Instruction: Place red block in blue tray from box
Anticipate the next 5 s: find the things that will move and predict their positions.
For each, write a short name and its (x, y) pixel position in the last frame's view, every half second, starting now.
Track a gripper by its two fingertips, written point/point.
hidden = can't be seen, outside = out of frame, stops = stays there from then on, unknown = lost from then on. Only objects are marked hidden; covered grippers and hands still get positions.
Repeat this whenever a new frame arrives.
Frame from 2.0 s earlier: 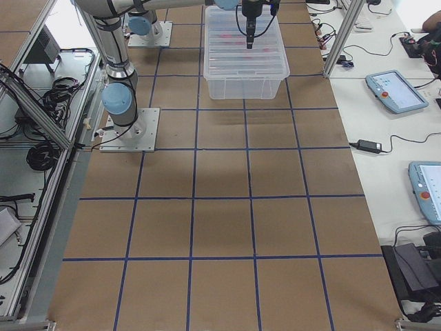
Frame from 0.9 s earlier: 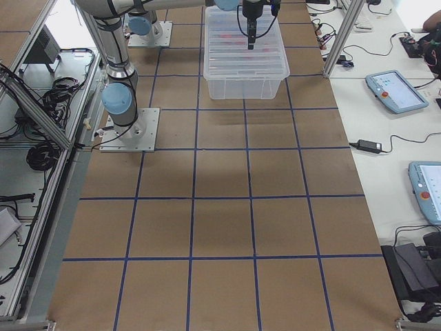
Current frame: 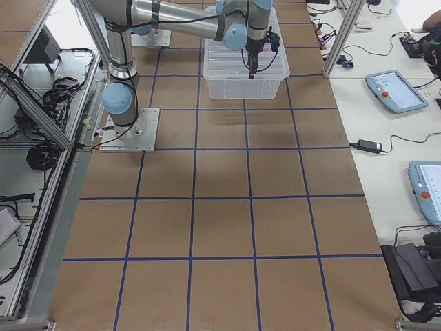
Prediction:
clear plastic box lid: (245, 41) (245, 41) (246, 49) (247, 58) (248, 68) stops
black robot gripper: (251, 79)/(251, 74) (250, 86)/(250, 82) (252, 97)/(252, 93) (254, 108)/(254, 103) (257, 119)/(257, 114) (254, 90)/(254, 86) (252, 62)/(252, 58) (250, 60)/(250, 56) (249, 58)/(249, 54) stops

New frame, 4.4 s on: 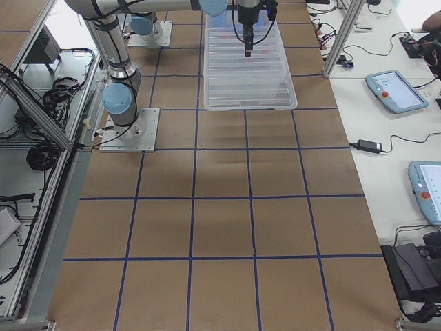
black robot gripper: (247, 57)/(247, 52) (247, 57)/(247, 52) (247, 57)/(247, 52) (247, 56)/(247, 52) (248, 56)/(248, 52) (249, 58)/(249, 55) (249, 60)/(249, 57) (248, 72)/(248, 68) (245, 96)/(245, 92) (242, 121)/(242, 115) (242, 126)/(242, 121)

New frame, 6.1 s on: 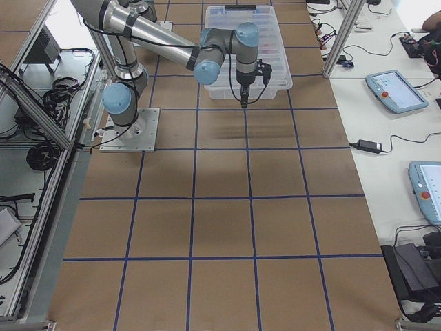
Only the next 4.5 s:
black robot gripper: (244, 108)/(244, 103) (246, 97)/(246, 93) (248, 86)/(248, 82) (247, 68)/(247, 64) (245, 47)/(245, 43) stops

